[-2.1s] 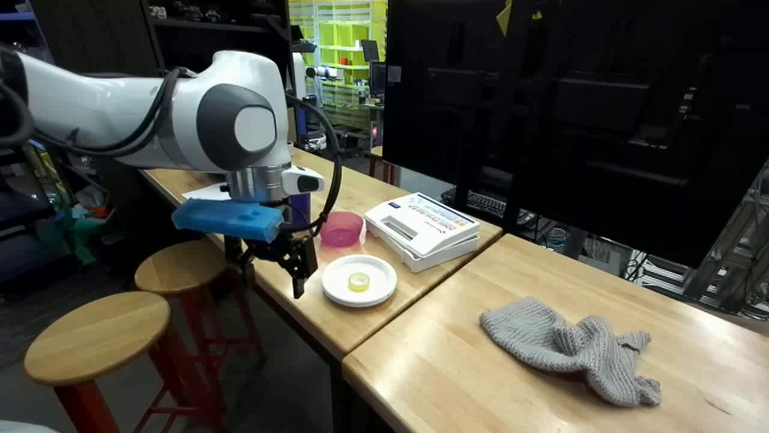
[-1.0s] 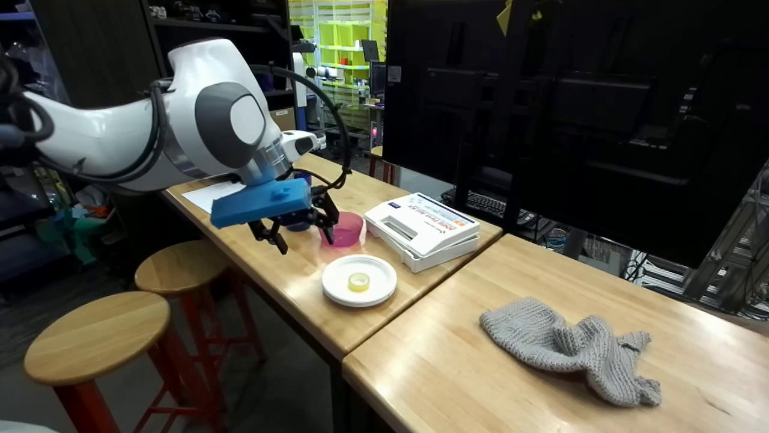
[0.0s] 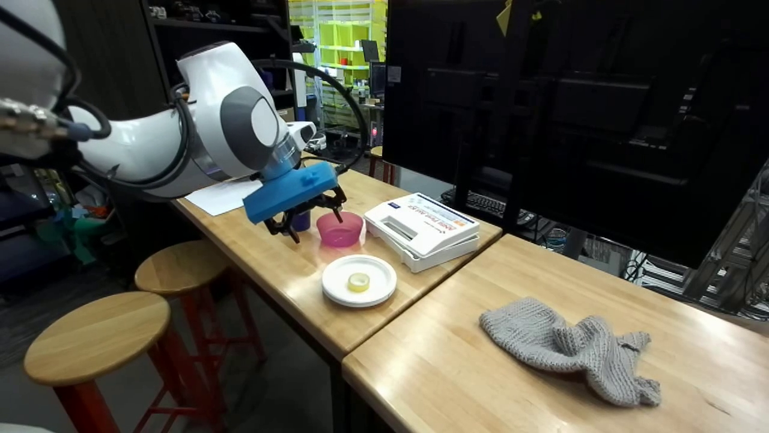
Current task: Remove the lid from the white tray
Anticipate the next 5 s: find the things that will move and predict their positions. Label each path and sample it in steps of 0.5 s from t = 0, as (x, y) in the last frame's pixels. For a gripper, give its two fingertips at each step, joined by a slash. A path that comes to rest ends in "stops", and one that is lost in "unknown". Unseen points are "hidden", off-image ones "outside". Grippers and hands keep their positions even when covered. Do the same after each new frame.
gripper: (340, 221)/(301, 240) (348, 219)/(313, 241) (363, 210)/(330, 233) (368, 209)/(338, 232) (372, 221)/(343, 243) (373, 223)/(344, 245) (384, 232)/(356, 254) (390, 225)/(364, 248) (399, 219)/(374, 242) stops

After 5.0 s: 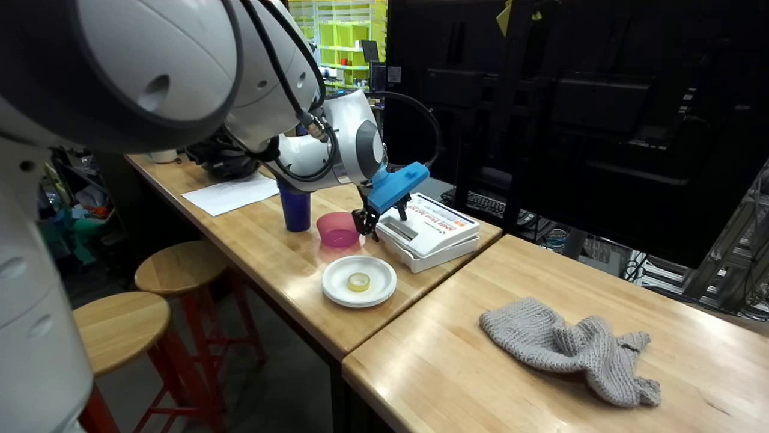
white first aid kit lid: (422, 224) (422, 224) (422, 224) (420, 226) (415, 229) (415, 229) (416, 229) (417, 228) (419, 224) (423, 214) (428, 205)
gripper: (403, 219)/(378, 239) (399, 221)/(374, 241) (396, 225)/(370, 245) (393, 238)/(369, 255) (387, 247)/(380, 252) (387, 246)/(380, 251) (394, 235)/(375, 248) (389, 236)/(383, 240) (390, 233)/(383, 238) (391, 217)/(385, 222) (393, 212)/(386, 217)

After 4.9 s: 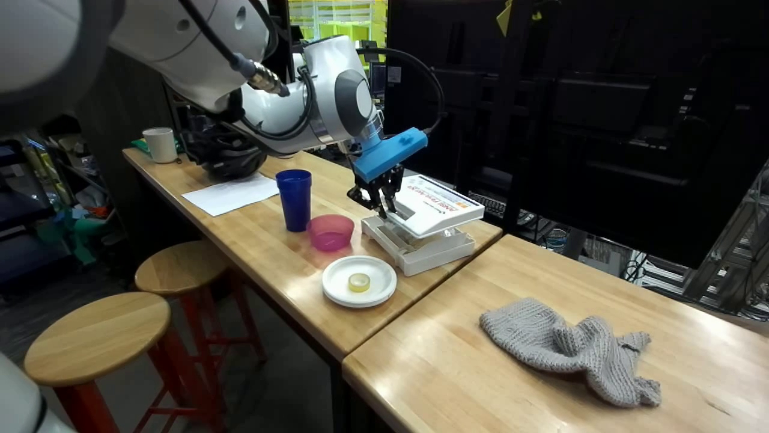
white first aid kit lid: (427, 204) (436, 211) (443, 218) (449, 226) (455, 233) (428, 203) (414, 186) (417, 191) (430, 227) (444, 263) (445, 293)
gripper: (392, 212)/(385, 217) (399, 217)/(392, 221) (406, 226)/(399, 231) (415, 239)/(407, 243) (412, 235)/(403, 238) (387, 208)/(379, 212) (375, 188)/(368, 193) (375, 192)/(368, 196) (386, 222)/(377, 226) (397, 257)/(387, 260) (398, 274)/(388, 274)

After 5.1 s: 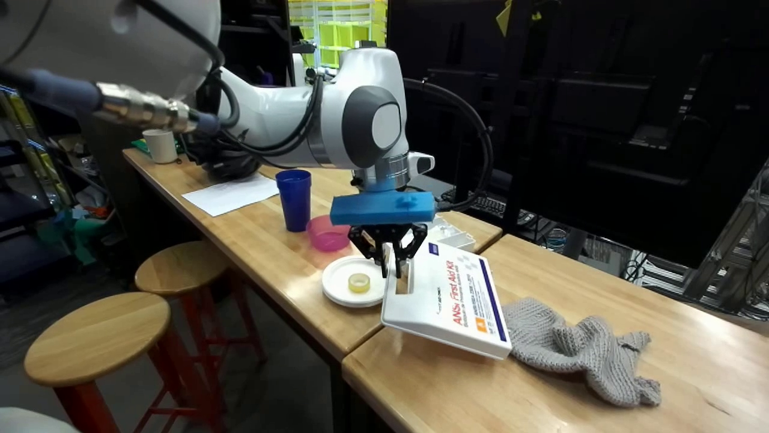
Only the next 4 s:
white first aid kit lid: (445, 297) (437, 317) (431, 338) (432, 344) (441, 345) (450, 348) stops
grey knitted cloth: (572, 349) (572, 349) (575, 351) (579, 354) (585, 354) (594, 355) stops
gripper: (398, 275)/(388, 276) (398, 283)/(387, 281) (392, 298)/(382, 294) (392, 305)/(383, 300) (400, 305)/(391, 300) (407, 312)/(397, 308) (410, 320)/(401, 315) (413, 322)/(390, 311) (423, 314)/(380, 297)

